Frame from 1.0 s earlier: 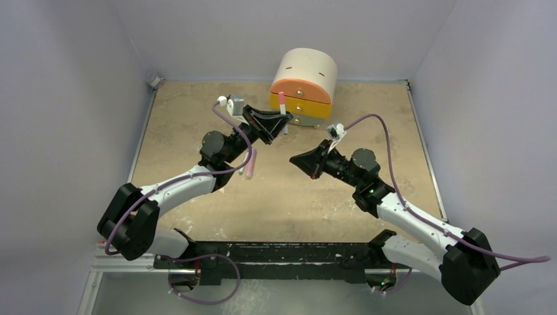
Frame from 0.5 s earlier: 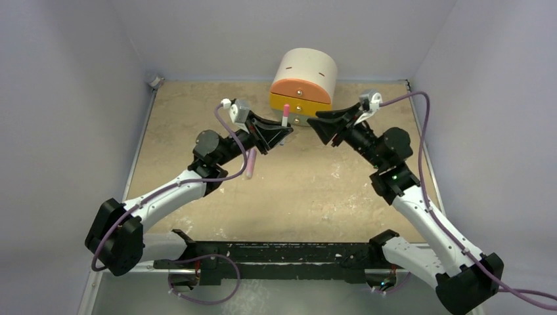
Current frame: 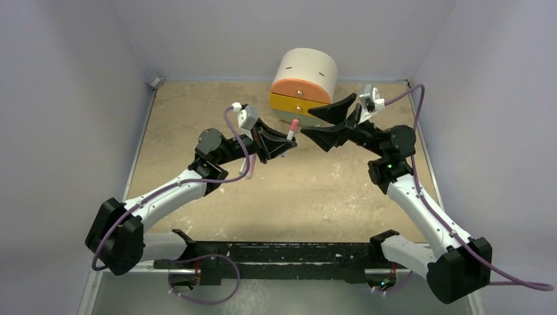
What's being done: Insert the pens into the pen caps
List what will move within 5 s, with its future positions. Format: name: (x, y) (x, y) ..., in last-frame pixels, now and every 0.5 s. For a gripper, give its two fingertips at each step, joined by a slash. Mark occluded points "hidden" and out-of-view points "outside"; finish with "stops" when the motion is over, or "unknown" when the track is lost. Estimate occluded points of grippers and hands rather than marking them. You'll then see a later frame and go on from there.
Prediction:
white pen with pink cap: (290, 138) (291, 141) (292, 141) (292, 140) (294, 140) (296, 145) (296, 150) (296, 154) (295, 158) (293, 161) (291, 163)
robot's left gripper: (295, 140)/(296, 142) (297, 142)/(298, 145) (298, 142)/(298, 144) (298, 142)/(299, 144) (301, 139)/(302, 141) (302, 147)/(302, 149) (302, 153)/(302, 155) (301, 156)/(302, 158) (301, 159)/(301, 160) (299, 162)/(299, 164) (296, 165)/(296, 166)
robot's right gripper: (303, 127)/(308, 110) (296, 124)/(299, 110) (286, 126)/(287, 118) (286, 123)/(286, 122) (285, 121)/(285, 120) (284, 131)/(284, 130) (286, 139)/(286, 138) (287, 143)/(287, 142) (287, 146)/(287, 145) (285, 151)/(286, 150) (283, 153)/(283, 152)

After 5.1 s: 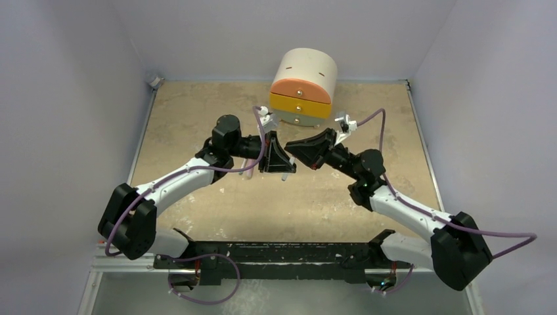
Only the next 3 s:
white pen with pink cap: (291, 164) (288, 152) (270, 158) (258, 163) stops
robot's left gripper: (296, 165)/(296, 166) (292, 153)/(293, 155) (271, 151)/(273, 152) (256, 163)/(259, 163) (253, 162)/(266, 162) (262, 129)/(280, 129) (254, 125)/(272, 121)
robot's right gripper: (283, 152)/(283, 151) (295, 143)/(297, 140) (310, 131)/(317, 127) (311, 144)/(320, 141) (312, 145)/(320, 142) (317, 146)/(326, 145) (325, 146)/(337, 145)

